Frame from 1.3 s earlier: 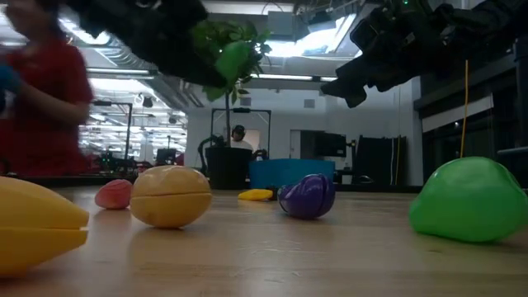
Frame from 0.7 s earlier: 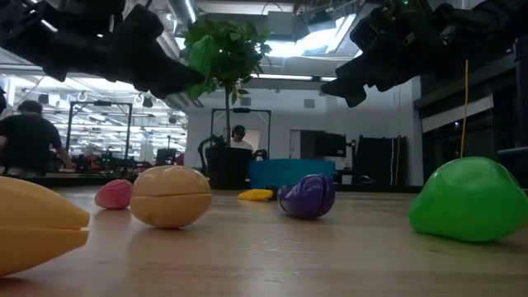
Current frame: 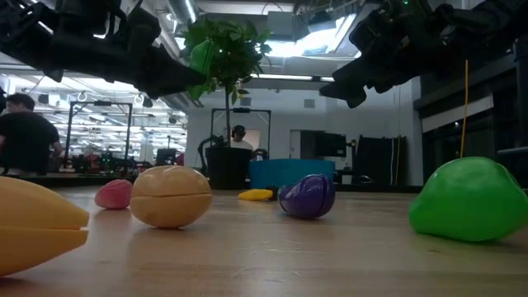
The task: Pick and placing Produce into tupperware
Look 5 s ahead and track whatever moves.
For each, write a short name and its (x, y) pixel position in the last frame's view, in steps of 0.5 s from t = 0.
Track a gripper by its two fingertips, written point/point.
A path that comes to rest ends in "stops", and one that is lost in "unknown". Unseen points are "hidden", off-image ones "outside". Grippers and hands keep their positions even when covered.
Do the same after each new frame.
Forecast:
green toy pea pod: (200, 68) (222, 68) (243, 68) (265, 65) (289, 48) (299, 39) (298, 37) (295, 36) (295, 36) (295, 39) (290, 56)
robot's left gripper: (205, 85)/(205, 81) (203, 86)/(201, 81) (235, 88)/(231, 81) (272, 84)/(268, 77) (298, 71)/(290, 62) (309, 58)/(301, 49) (306, 57)/(296, 48) (305, 57)/(295, 48) (308, 61)/(295, 48) (310, 66)/(295, 51) (292, 80)/(282, 68)
robot's right gripper: (333, 78)/(320, 93) (333, 77)/(320, 92) (326, 61)/(315, 71) (325, 58)/(312, 72) (338, 30)/(313, 46) (322, 33)/(296, 48) (298, 27)/(271, 43) (297, 27)/(277, 38) (295, 29)/(280, 37) (294, 29)/(280, 37) (288, 48)/(277, 55)

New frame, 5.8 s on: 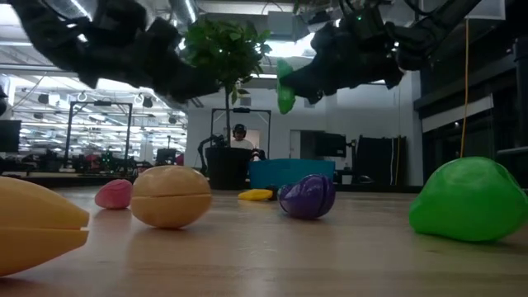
green toy pea pod: (285, 86) (292, 104) (297, 109) (299, 112) (303, 105) (293, 128) (281, 144) (275, 152) (270, 160) (267, 165) (267, 166)
robot's left gripper: (219, 89)/(215, 82) (201, 91)/(200, 86) (201, 91)/(200, 88) (201, 91)/(200, 88) (200, 94)/(199, 91) (199, 98)/(198, 95) (197, 107)/(195, 104) (196, 109)/(194, 107) stops
robot's right gripper: (281, 83)/(278, 89) (286, 102)/(287, 105) (291, 109)/(295, 111) (293, 111)/(294, 114) (299, 99)/(299, 102) (286, 126)/(286, 129) (275, 145)/(277, 148) (273, 161)/(274, 164) (270, 160)/(272, 164) (269, 150)/(273, 155) (264, 122)/(268, 130)

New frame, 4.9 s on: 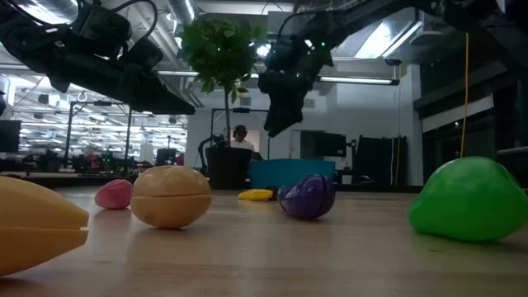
robot's left gripper: (195, 112)/(193, 110) (195, 112)/(193, 110) (195, 112)/(193, 110) (195, 112)/(193, 110) (195, 111)/(193, 109) (195, 110)/(193, 110) (196, 110)/(193, 109) (195, 111)/(194, 106) (175, 81)/(154, 63) (176, 135)/(169, 127) (175, 136)/(166, 137)
robot's right gripper: (266, 127)/(271, 134) (248, 101)/(253, 110) (245, 99)/(249, 107) (243, 82)/(247, 90) (262, 82)/(266, 91) (331, 76)/(324, 88) (348, 86)/(337, 100) stops

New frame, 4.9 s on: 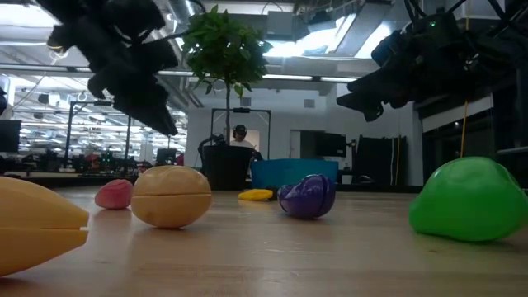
robot's left gripper: (175, 135)/(168, 135) (174, 166)/(157, 173) (167, 177)/(149, 184) (164, 180)/(145, 185) (166, 177)/(152, 184) (169, 180)/(157, 184) (156, 197)/(144, 201) (178, 175)/(164, 178) (148, 170)/(127, 173) (152, 177)/(130, 181) (140, 191)/(117, 195)

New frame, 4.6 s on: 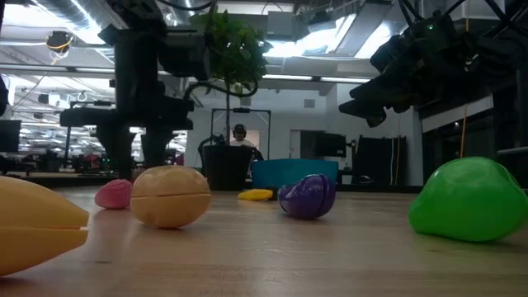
small red toy fruit: (140, 186) (140, 186) (139, 186) (152, 184) (195, 157) (216, 99) (215, 83) (224, 92) (256, 110) (280, 121) (280, 130)
robot's left gripper: (149, 179)/(127, 183) (141, 192)/(118, 196) (139, 193)/(126, 196) (157, 188)/(149, 192) (200, 164)/(196, 167) (228, 100)/(225, 96) (221, 82)/(218, 76) (223, 96)/(225, 93) (265, 116)/(270, 115) (283, 131)/(290, 131) (285, 134)/(291, 133)

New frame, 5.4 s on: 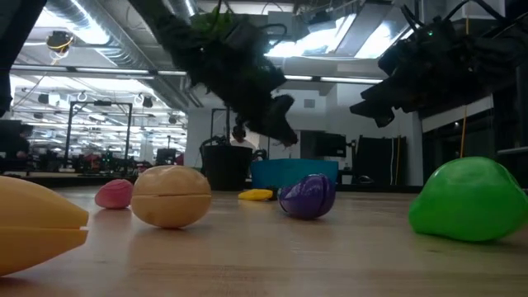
small red toy fruit: (285, 137) (286, 134) (307, 152) hidden hidden hidden hidden hidden hidden hidden hidden
robot's left gripper: (289, 140)/(295, 141) (290, 138)/(296, 139) (306, 155)/(312, 157) (307, 161)/(312, 163) (307, 157)/(317, 162) (317, 133)/(325, 136) (301, 101)/(307, 98) (243, 91)/(241, 83) (197, 91)/(184, 79) (162, 99)/(138, 86) (158, 99)/(132, 84)
robot's right gripper: (361, 97)/(350, 110) (363, 98)/(352, 112) (363, 99)/(352, 113) (365, 103)/(353, 116) (365, 103)/(353, 116) (366, 103)/(354, 117) (369, 98)/(355, 113) (367, 79)/(351, 96) (371, 66)/(353, 86) (368, 72)/(355, 93) (334, 117)/(323, 127)

